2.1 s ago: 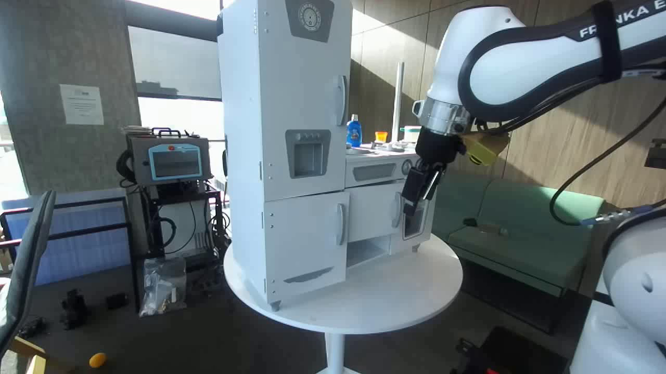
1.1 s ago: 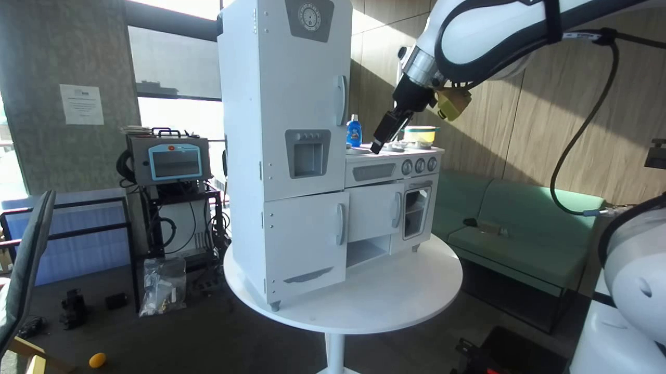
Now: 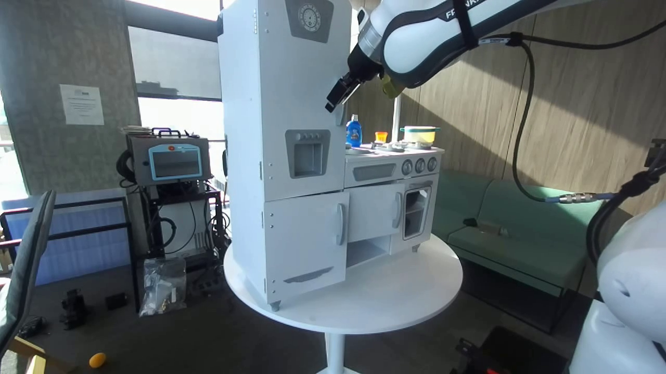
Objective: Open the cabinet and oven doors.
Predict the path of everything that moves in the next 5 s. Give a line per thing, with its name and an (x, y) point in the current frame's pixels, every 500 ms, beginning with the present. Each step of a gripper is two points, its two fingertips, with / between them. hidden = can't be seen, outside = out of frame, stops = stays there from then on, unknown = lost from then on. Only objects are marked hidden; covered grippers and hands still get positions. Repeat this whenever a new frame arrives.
tall white toy fridge door with dispenser: (305, 94) (306, 94) (306, 94) (308, 94) (312, 95) (314, 95) (313, 97) (311, 99) (290, 102) (236, 106) (217, 105)
gripper: (346, 94)/(329, 109) (345, 95)/(328, 110) (345, 101)/(338, 107) (351, 103)/(345, 107) (408, 101)/(394, 115) (452, 85)/(427, 99) (406, 90)/(378, 93) (380, 89)/(354, 92) (360, 89)/(340, 94) (359, 134)/(342, 146) (373, 179)/(359, 197)

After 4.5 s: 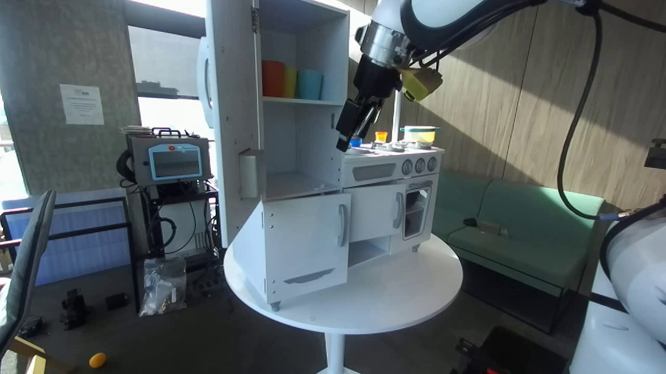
tall white toy fridge door with dispenser: (234, 106) (216, 105) (203, 104) (218, 106) stops
white toy freezer door: (307, 247) (307, 247) (307, 247) (307, 247) (307, 247) (307, 247) (308, 248) (310, 252) (309, 258) (298, 269) (283, 280)
gripper: (360, 137)/(343, 150) (374, 182)/(360, 199) (367, 187)/(353, 204) (367, 198)/(354, 215) (362, 187)/(349, 204) (354, 192)/(343, 210) (346, 195)/(338, 214) (345, 207)/(339, 228) (351, 210)/(348, 235) (350, 221)/(359, 246) (366, 211)/(372, 232)

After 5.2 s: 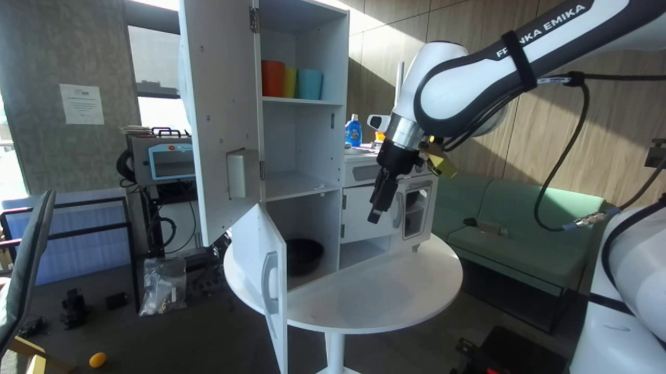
tall white toy fridge door with dispenser: (222, 107) (220, 107) (212, 106) stops
white toy freezer door: (271, 288) (239, 290) stops
gripper: (374, 203)/(373, 221) (392, 193)/(380, 204) (403, 190)/(386, 195) (421, 195)/(401, 199) (424, 202)/(405, 207) (409, 206)/(391, 211) (403, 205)/(386, 210) (403, 205)/(387, 210) (406, 209)/(390, 213) (414, 210)/(400, 214) (423, 184)/(408, 194)

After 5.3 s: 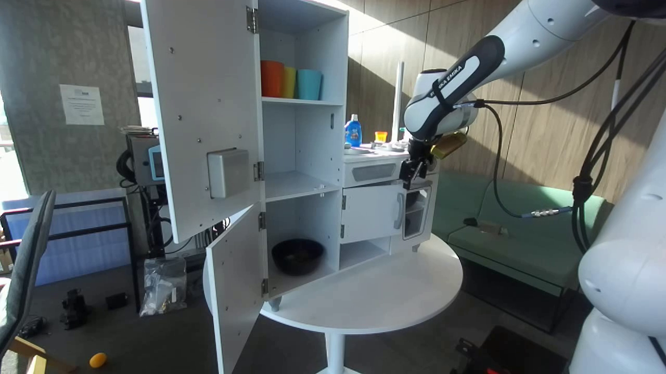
small white cabinet door: (374, 212) (374, 212) (374, 212) (374, 212) (376, 214) (381, 218) (381, 225) (364, 234) (341, 237) (329, 236) (329, 236)
gripper: (422, 177)/(408, 188) (414, 178)/(407, 189) (405, 181)/(403, 193) (402, 186)/(400, 198) (403, 192)/(401, 205) (412, 198)/(408, 212) (411, 212)/(411, 228) (400, 225)/(408, 239) (407, 210)/(411, 217) (393, 192)/(382, 193) (410, 191)/(391, 190)

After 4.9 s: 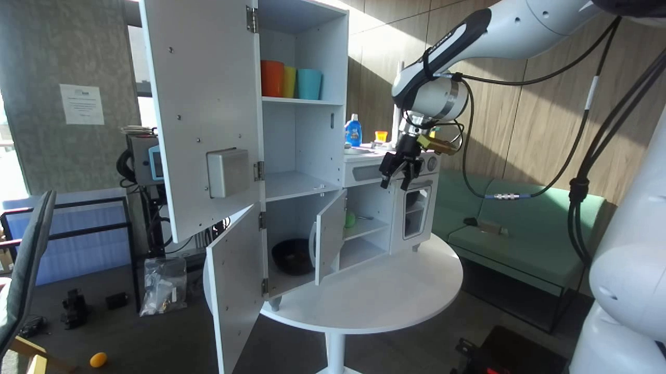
gripper: (404, 190)/(386, 189) (453, 209)/(430, 206) (446, 195)/(420, 188) (440, 191)/(415, 183) (437, 190)/(418, 181) (432, 194)/(417, 183) (430, 196)/(416, 184) (424, 199)/(415, 184) (428, 202)/(421, 184) (435, 202)/(428, 184) (442, 203)/(434, 185)

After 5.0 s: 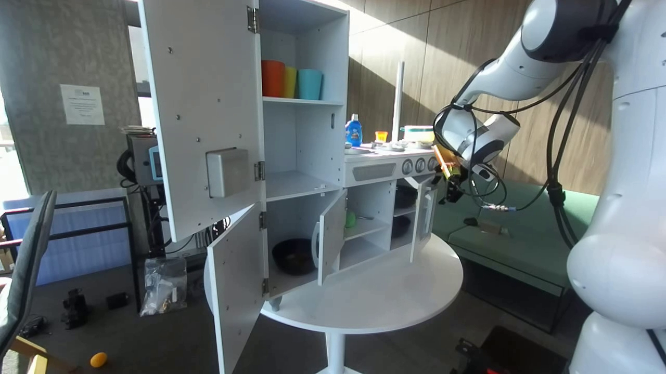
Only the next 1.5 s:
toy oven door with window: (425, 216) (439, 215) (453, 214) (466, 213)
gripper: (442, 203)/(434, 185) (461, 199)/(451, 181) (484, 177)/(474, 158) (502, 191)/(481, 176)

